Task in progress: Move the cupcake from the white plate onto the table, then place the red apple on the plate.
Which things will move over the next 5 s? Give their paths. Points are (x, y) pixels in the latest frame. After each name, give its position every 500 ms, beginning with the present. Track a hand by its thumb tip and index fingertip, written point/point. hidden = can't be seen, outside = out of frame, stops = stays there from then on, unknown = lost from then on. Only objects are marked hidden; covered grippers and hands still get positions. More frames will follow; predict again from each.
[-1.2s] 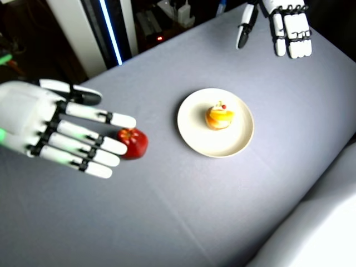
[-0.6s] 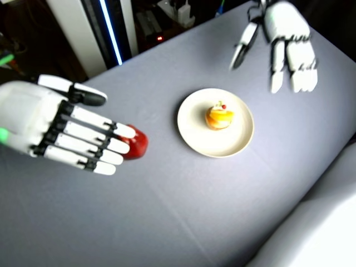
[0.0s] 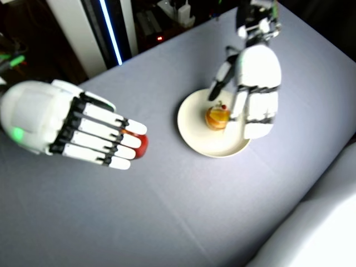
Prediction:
cupcake with yellow topping: (219, 116) (224, 110) (229, 103) (236, 95) (244, 86) (253, 76) (256, 76) stops
red apple: (132, 143) (132, 143) (132, 143) (132, 143) (132, 143) (132, 143) (132, 143) (132, 143) (132, 143) (133, 139) (135, 132)
left robot hand: (115, 110)/(146, 130) (114, 111)/(145, 130) (113, 112)/(144, 131) (112, 113)/(143, 131) (111, 114)/(142, 132) (110, 115)/(140, 133) (110, 114)/(141, 133) (110, 113)/(142, 133) (114, 118)/(154, 134) (122, 126)/(164, 137) (156, 115)/(185, 122)
right robot hand: (211, 99)/(228, 134) (218, 96)/(231, 125) (226, 93)/(234, 116) (232, 87)/(241, 107) (238, 79)/(252, 97) (244, 71)/(262, 87) (246, 67)/(269, 84) (244, 59)/(274, 76) (240, 47)/(279, 53) (238, 37)/(287, 29) (240, 37)/(290, 30)

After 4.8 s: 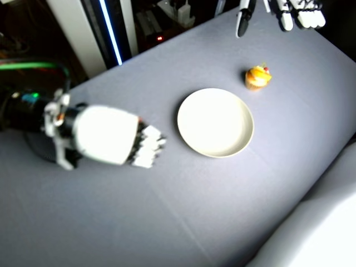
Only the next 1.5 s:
red apple: (135, 132) hidden hidden (219, 121)
left robot hand: (128, 127)/(161, 139) (197, 98)/(222, 97) (211, 104)/(235, 104) (209, 105)/(246, 106)

